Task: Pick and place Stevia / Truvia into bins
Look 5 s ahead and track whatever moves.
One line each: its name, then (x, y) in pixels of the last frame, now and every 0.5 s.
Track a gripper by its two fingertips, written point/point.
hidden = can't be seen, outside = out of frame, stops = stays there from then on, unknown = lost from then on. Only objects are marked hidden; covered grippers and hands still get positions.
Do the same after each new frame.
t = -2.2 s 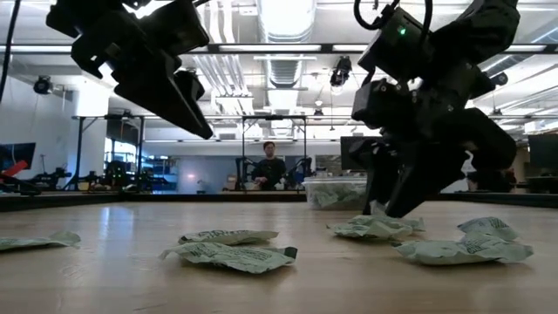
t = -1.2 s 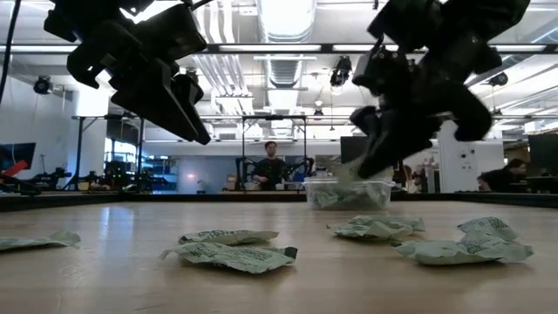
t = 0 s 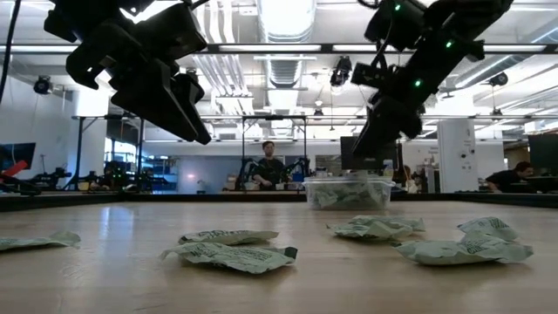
green sweetener packet: (488, 229) (488, 229) (491, 229) (494, 228) (460, 206) (380, 153) (359, 154) (357, 169) (358, 174) stops
robot's left gripper: (207, 139)/(196, 137) (207, 140)/(196, 138) (213, 136)/(202, 133) (213, 135)/(203, 133) (214, 134)/(204, 132) (215, 134)/(205, 131) (215, 134)/(205, 131) (215, 134)/(204, 131) (214, 134)/(205, 131) (179, 146)/(158, 134) (89, 160)/(43, 138)
robot's right gripper: (355, 156)/(355, 152) (417, 133)/(401, 140) (487, 189)/(463, 193) (487, 231)/(469, 230) (464, 217)/(464, 217) (377, 151)/(377, 151) (364, 142)/(364, 141) (362, 163)/(362, 163) (360, 166)/(363, 161) (362, 133)/(358, 131) (382, 144)/(374, 144)

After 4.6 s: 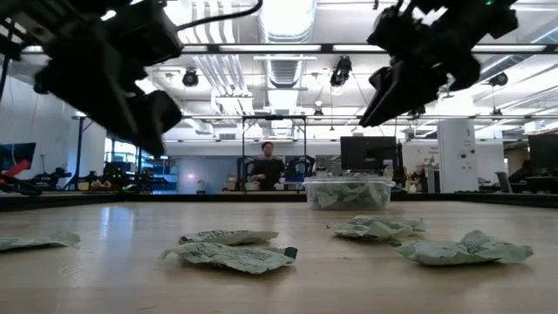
green sweetener packet: (35, 242) (35, 242) (34, 242) (32, 239) (33, 239) (31, 242) (68, 214) (180, 143) (280, 109) (298, 102) (319, 135)
robot's left gripper: (159, 152)/(135, 137) (83, 171)/(34, 152) (74, 229)/(19, 227) (78, 234)/(30, 238) (62, 236)/(57, 237) (55, 233)/(48, 234) (85, 209)/(85, 209) (186, 121)/(186, 121) (272, 99)/(272, 99) (288, 97)/(288, 97) (319, 133)/(319, 133)
robot's right gripper: (369, 126)/(363, 127) (383, 150)/(375, 149) (379, 145)/(373, 144) (378, 144)/(373, 144) (378, 144)/(373, 143) (378, 144)/(373, 143) (377, 144)/(373, 143) (377, 143)/(372, 143) (377, 143)/(373, 143) (379, 145)/(375, 145) (382, 148)/(378, 148)

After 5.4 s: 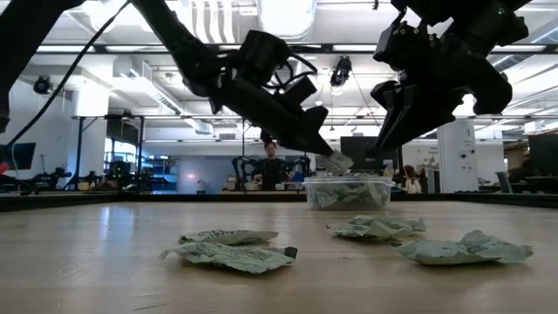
green sweetener packet: (337, 161) (333, 172) (331, 179) stops
robot's left gripper: (327, 151)/(327, 151) (320, 167)/(320, 167) (315, 172)/(315, 172) (315, 165)/(323, 165) (323, 167)/(327, 168) (323, 168)/(323, 168) (320, 172)/(320, 172) (328, 184)/(328, 184) (334, 176)/(334, 176) (320, 158)/(323, 157) (262, 127)/(257, 124)
robot's right gripper: (384, 150)/(380, 149) (384, 150)/(380, 149) (383, 149)/(379, 148) (383, 149)/(379, 148) (380, 147)/(377, 147) (380, 146)/(376, 146) (377, 144)/(374, 144) (374, 142)/(371, 141) (380, 148)/(376, 148) (382, 152)/(378, 151) (419, 142)/(412, 145)

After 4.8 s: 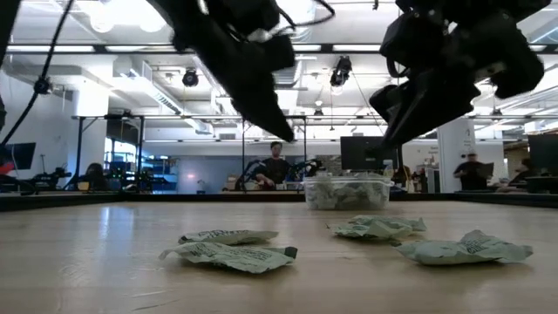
green sweetener packet: (386, 224) (386, 224) (386, 224) (386, 224) (386, 224) (378, 223) (372, 200) (359, 136) (356, 140) (359, 164) (362, 175)
robot's left gripper: (292, 140)/(292, 138) (205, 121)/(192, 114) (193, 119)/(180, 113) (196, 120)/(183, 115) (195, 122)/(182, 117) (193, 127)/(179, 122) stops
robot's right gripper: (393, 145)/(388, 146) (429, 160)/(421, 164) (398, 188)/(391, 188) (408, 208)/(391, 209) (416, 225)/(389, 224) (405, 227)/(396, 225) (397, 207)/(397, 207) (371, 139)/(371, 139) (366, 134)/(366, 134) (370, 166)/(370, 166) (371, 170)/(370, 166)

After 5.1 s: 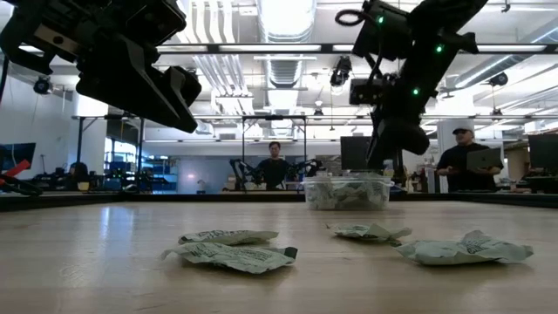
robot's left gripper: (193, 127)/(179, 122) (193, 127)/(180, 122) (198, 123)/(185, 118) (208, 163)/(196, 162) (229, 134)/(218, 130) (229, 132)/(218, 128) (217, 113)/(201, 103) (218, 111)/(202, 101) (213, 160)/(190, 153) (219, 235)/(195, 238) (230, 239)/(212, 244)
robot's right gripper: (370, 165)/(369, 160) (383, 144)/(377, 141) (434, 149)/(425, 147) (438, 153)/(431, 152) stops

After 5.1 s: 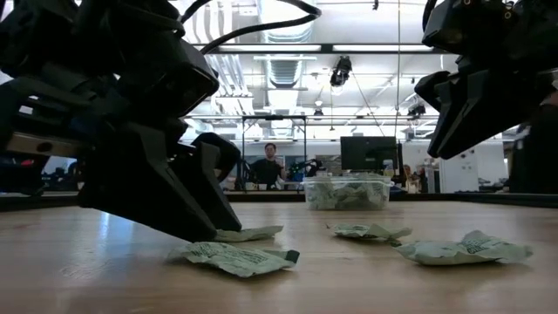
green sweetener packet: (237, 235) (240, 233) (284, 189) (323, 159) (327, 170) (323, 178) stops
green sweetener packet: (369, 232) (369, 232) (369, 232) (369, 232) (369, 232) (369, 232) (369, 232) (368, 232) (370, 230) (364, 184) (353, 120)
robot's left gripper: (229, 241)/(211, 246) (231, 243)/(220, 248) (263, 198)/(263, 198) (318, 143)/(318, 143) (327, 164)/(329, 165) (304, 131)/(305, 131) (241, 117)/(238, 116) (230, 102)/(228, 98) (230, 103)/(228, 100) (229, 106)/(226, 102) (228, 108)/(224, 105)
robot's right gripper: (440, 155)/(434, 154) (440, 155)/(435, 155) (440, 155)/(435, 155) (440, 155)/(435, 155) (440, 156)/(435, 155) (418, 124)/(410, 125) (393, 175)/(378, 172) (399, 223)/(369, 213) (394, 236)/(382, 232) (372, 175)/(372, 175) (356, 121)/(356, 121)

